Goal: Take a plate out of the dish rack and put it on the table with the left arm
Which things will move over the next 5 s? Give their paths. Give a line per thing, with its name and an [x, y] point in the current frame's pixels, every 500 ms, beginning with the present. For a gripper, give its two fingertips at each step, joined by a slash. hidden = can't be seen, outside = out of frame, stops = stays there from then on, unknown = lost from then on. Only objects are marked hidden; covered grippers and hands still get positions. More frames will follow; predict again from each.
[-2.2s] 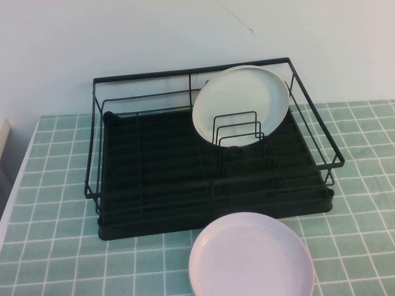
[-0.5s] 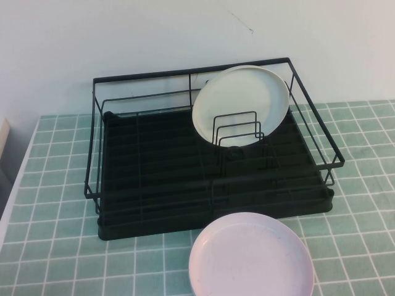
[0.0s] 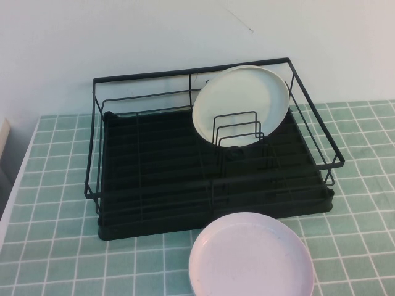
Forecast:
robot's left gripper: outside outside outside [46, 3]/[46, 3] outside outside outside [99, 116]/[99, 116] [123, 72]/[123, 72] [154, 75]/[178, 88] [184, 85]/[210, 98]

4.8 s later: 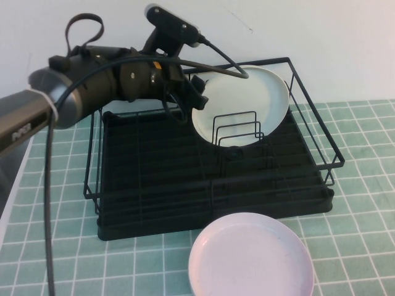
white plate: [241, 106] [241, 106] [241, 81] [242, 55] [253, 94] [259, 202] [247, 247] [250, 261] [252, 266] stops
robot's left gripper: [175, 76]/[201, 91] [188, 83]/[214, 95] [202, 94]/[205, 96] [198, 57]/[200, 58] [188, 79]/[190, 80] [190, 188]/[192, 188] [181, 240]/[183, 240] [177, 238]/[197, 238] [158, 182]/[170, 187] [111, 221]/[112, 221] [119, 277]/[119, 277]

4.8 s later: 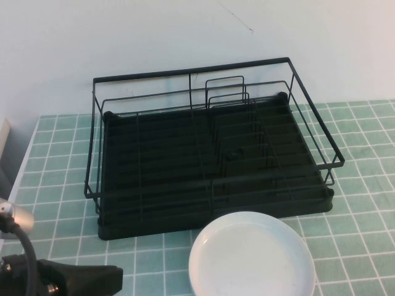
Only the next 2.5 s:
robot's left gripper: [118, 274]/[119, 274] [119, 278]/[119, 278] [95, 272]/[95, 272] outside outside outside

